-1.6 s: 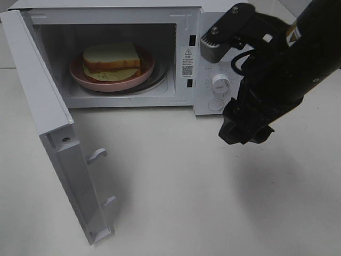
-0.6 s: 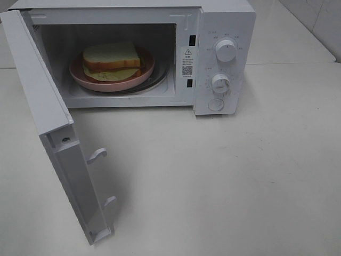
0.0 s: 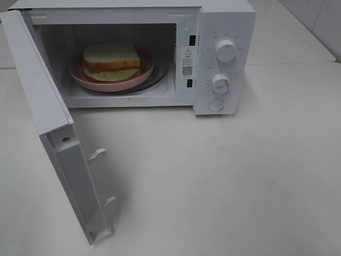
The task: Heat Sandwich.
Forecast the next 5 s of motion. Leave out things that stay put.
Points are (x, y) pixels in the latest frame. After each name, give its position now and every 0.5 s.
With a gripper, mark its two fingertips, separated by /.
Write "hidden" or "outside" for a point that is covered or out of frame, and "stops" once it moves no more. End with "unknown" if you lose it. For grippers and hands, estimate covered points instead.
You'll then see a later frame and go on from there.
white microwave door: (53, 124) (53, 124) (53, 124) (53, 124) (53, 124) (53, 124) (53, 124) (53, 124) (53, 124) (56, 122) (62, 118)

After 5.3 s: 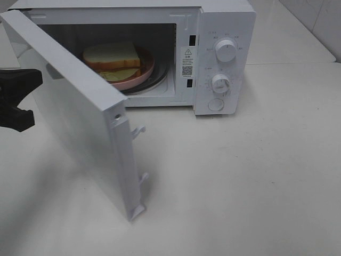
white microwave door: (74, 111) (98, 92) (108, 78) (111, 71) (111, 68) stops
left gripper: (38, 73)/(42, 79) (69, 64)/(73, 69) (110, 55)/(115, 59) (139, 46)/(145, 48) (159, 48)/(166, 50) (163, 48)/(170, 51) (171, 64)/(178, 68) (188, 150)/(194, 142) (113, 155)/(120, 147) (27, 119)/(35, 111) outside

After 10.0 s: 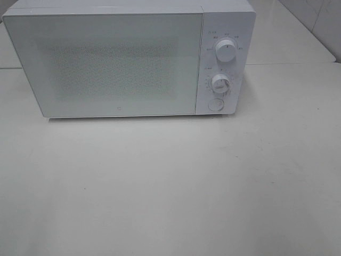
right gripper: outside outside outside outside (303, 54)/(319, 47) (260, 72)/(291, 71) (229, 80)/(264, 80) (213, 81)/(250, 82) (203, 83)/(240, 82) (201, 84)/(238, 83) (203, 82)/(237, 82)

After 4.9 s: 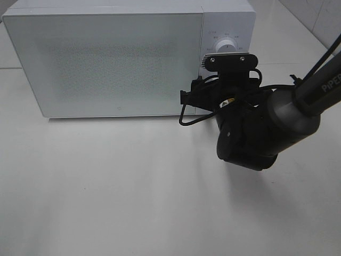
right gripper: (201, 82)/(238, 82) (208, 83)/(232, 82) (211, 83)/(230, 83) (213, 80)/(228, 87) (218, 76)/(223, 90) (222, 75)/(219, 92) (222, 74)/(218, 93) (223, 74)/(217, 93) (213, 69)/(211, 106) (205, 70)/(209, 114) (196, 87)/(207, 114)

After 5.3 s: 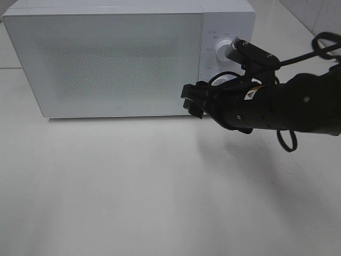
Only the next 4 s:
right gripper: (188, 103)/(200, 114) (218, 124)/(225, 130) (254, 113)/(259, 123) (321, 116)/(327, 132) outside outside outside outside outside

